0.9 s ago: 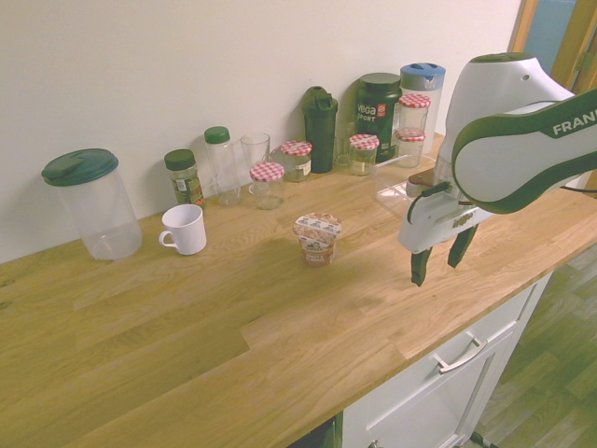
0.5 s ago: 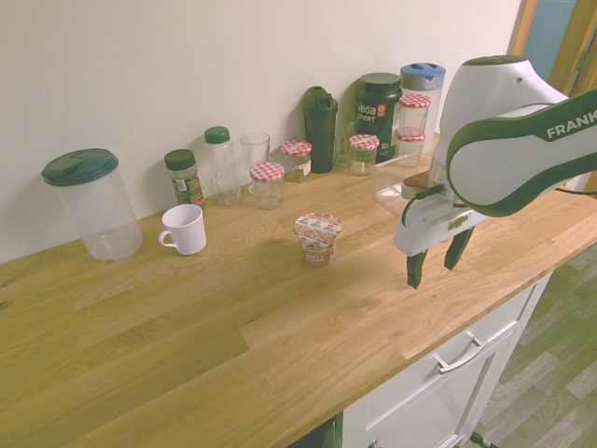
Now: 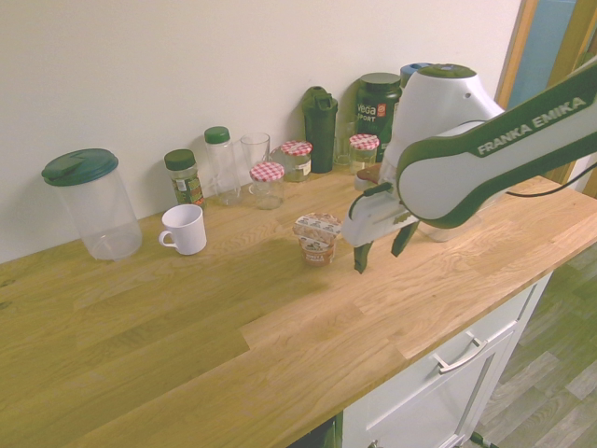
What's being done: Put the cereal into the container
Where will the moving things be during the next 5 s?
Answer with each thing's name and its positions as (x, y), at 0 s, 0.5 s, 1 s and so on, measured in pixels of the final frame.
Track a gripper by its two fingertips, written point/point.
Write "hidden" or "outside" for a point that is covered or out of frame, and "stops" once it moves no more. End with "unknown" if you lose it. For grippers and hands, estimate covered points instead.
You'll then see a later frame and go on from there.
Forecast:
small cereal cup: (318, 239) (313, 235) (310, 232) (308, 229) (312, 215) (319, 196) (383, 153) (427, 158) (434, 168) (431, 182) (430, 190)
robot gripper: (359, 272)/(395, 255) (310, 253)/(346, 238) (300, 249)/(335, 235) (294, 246)/(328, 232) (301, 233)/(331, 220) (310, 216)/(336, 203) (372, 172)/(399, 164) (413, 173)/(439, 170) (424, 184)/(448, 179) (421, 197)/(445, 192) (424, 205)/(447, 201)

